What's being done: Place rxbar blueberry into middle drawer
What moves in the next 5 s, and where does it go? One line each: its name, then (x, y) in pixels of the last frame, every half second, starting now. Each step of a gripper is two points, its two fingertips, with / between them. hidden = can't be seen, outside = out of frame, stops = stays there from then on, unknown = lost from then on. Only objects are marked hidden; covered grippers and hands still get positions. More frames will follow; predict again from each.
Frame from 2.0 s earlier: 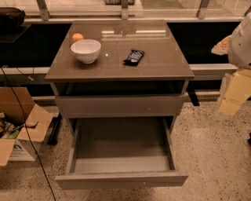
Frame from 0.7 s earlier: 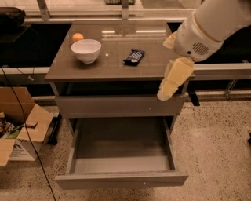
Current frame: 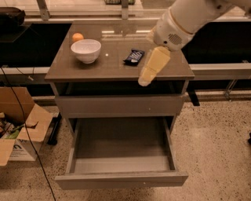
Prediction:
dark blue rxbar: (134, 57) (134, 57) (134, 57) (134, 57) (134, 57) (134, 57) (134, 57) (134, 58) (133, 59) (132, 57) (130, 53)
robot gripper: (142, 84)/(147, 38) (139, 78)/(145, 34) (134, 72)/(142, 32) (128, 68)/(138, 31) (126, 65)/(137, 35) (125, 65)/(135, 38) (125, 65)/(136, 40) (124, 65)/(133, 46) (125, 64)/(129, 53) (124, 62)/(129, 51) (124, 59)/(127, 46)

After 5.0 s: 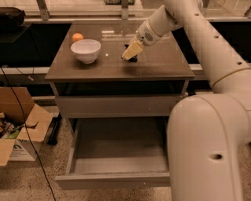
dark blue rxbar: (130, 53) (127, 54) (122, 64) (120, 93) (118, 121) (119, 125) (122, 133) (128, 140) (135, 146) (142, 150) (146, 153)
robot gripper: (124, 59)/(127, 46) (120, 61)/(121, 43) (115, 73)/(115, 52) (112, 102)/(115, 81) (111, 129)/(115, 110) (111, 133)/(116, 114) (114, 141)/(118, 123) (121, 146)/(125, 130) (129, 151)/(133, 137) (136, 154)/(140, 141) (140, 156)/(144, 144)

